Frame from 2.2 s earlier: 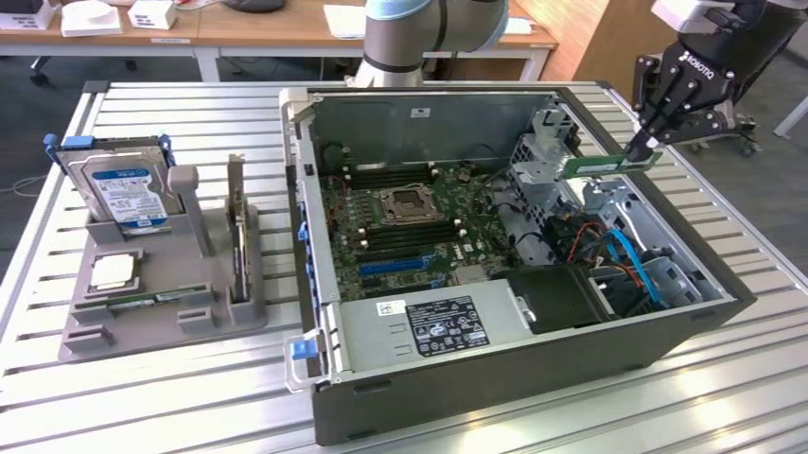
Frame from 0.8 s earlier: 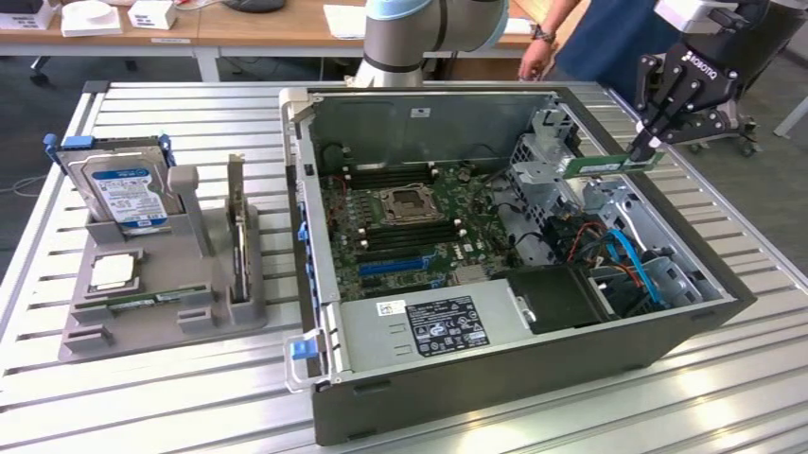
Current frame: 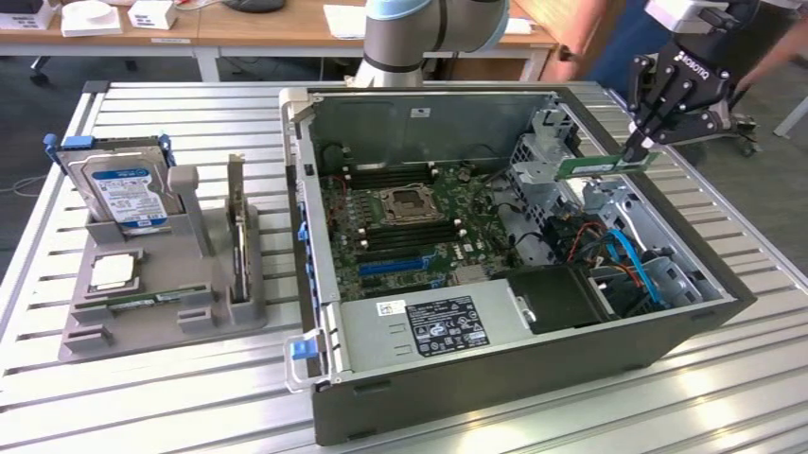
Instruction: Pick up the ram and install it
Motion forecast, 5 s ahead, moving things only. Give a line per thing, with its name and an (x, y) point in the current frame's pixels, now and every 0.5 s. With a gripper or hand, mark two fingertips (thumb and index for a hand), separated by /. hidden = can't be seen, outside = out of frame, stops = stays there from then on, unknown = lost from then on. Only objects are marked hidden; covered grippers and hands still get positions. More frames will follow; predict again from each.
green RAM stick: (606, 165) (601, 166) (596, 166) (590, 167) (582, 168) (574, 168) (566, 168) (559, 169) (551, 169) (541, 170) (531, 170)
human hand on the left: (557, 83)/(544, 84) (637, 128)/(625, 129) (730, 184)/(716, 188) outside outside outside outside outside outside outside outside
gripper: (635, 156)/(635, 157) (629, 156)/(630, 157) (624, 157)/(624, 157) (618, 157)/(618, 158) (611, 158)/(611, 158) (604, 158)/(605, 159) (597, 159)/(597, 159) (587, 159)/(588, 160) (577, 159)/(578, 160) (568, 160)/(569, 161) (559, 160)/(559, 161)

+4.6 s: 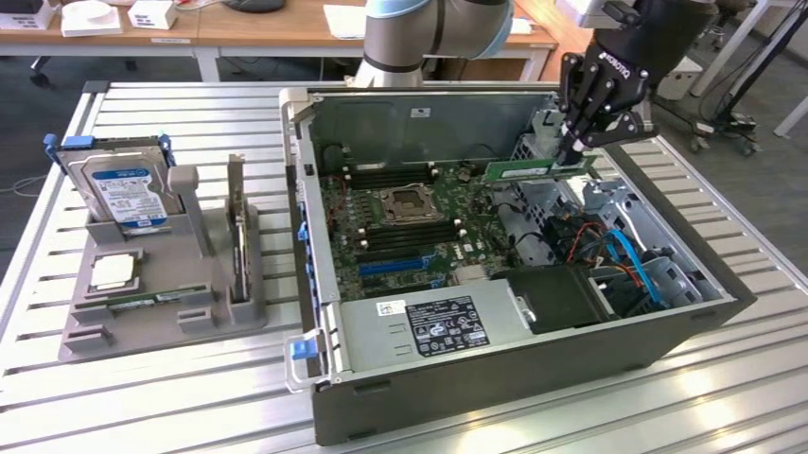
green RAM stick: (539, 170) (529, 170) (520, 170) (514, 170) (507, 170) (497, 171) (488, 172) (481, 173) (478, 172) stops
gripper: (566, 160)/(567, 161) (557, 160)/(558, 161) (548, 161)/(549, 162) (541, 161)/(541, 162) (534, 162)/(534, 162) (526, 162)/(526, 163) (517, 163)/(517, 163) (506, 163)/(507, 164) (502, 164)/(502, 164) stops

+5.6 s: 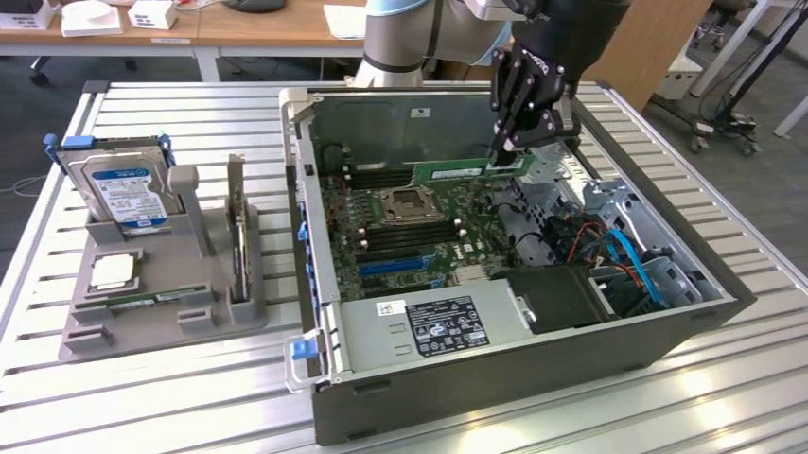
green RAM stick: (471, 172) (468, 168) (466, 164) (464, 160) (461, 156) (459, 152) (456, 148) (453, 144) (449, 140) (445, 136) (443, 133)
gripper: (498, 162)/(499, 162) (496, 158)/(496, 159) (492, 154)/(493, 155) (489, 150)/(489, 151) (485, 146)/(486, 147) (482, 142)/(483, 143) (479, 139)/(479, 139) (475, 135)/(475, 135) (471, 131)/(471, 132) (467, 128)/(468, 128) (465, 124)/(465, 125)

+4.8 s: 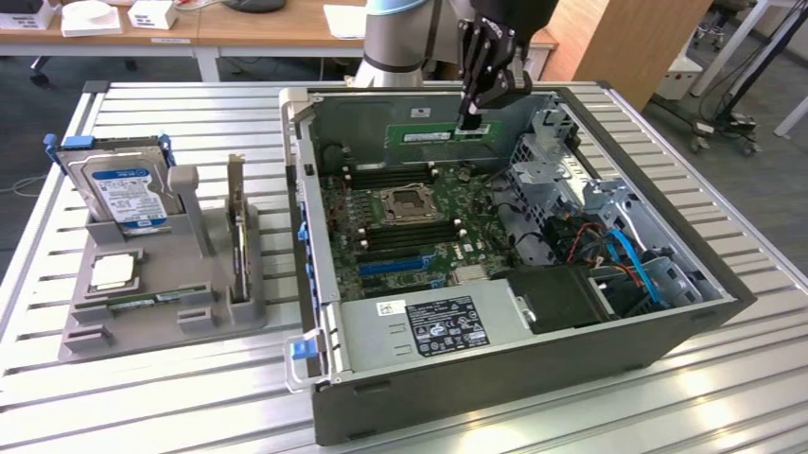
green RAM stick: (443, 134) (442, 131) (441, 134) (441, 139) (439, 143) (438, 147) (437, 150) (436, 153) stops
gripper: (465, 126)/(466, 126) (464, 123)/(464, 124) (464, 123)/(464, 124) (463, 126)/(463, 127) (461, 133)/(461, 134) (460, 137)/(460, 138) (459, 141)/(459, 142) (458, 144)/(458, 145) stops

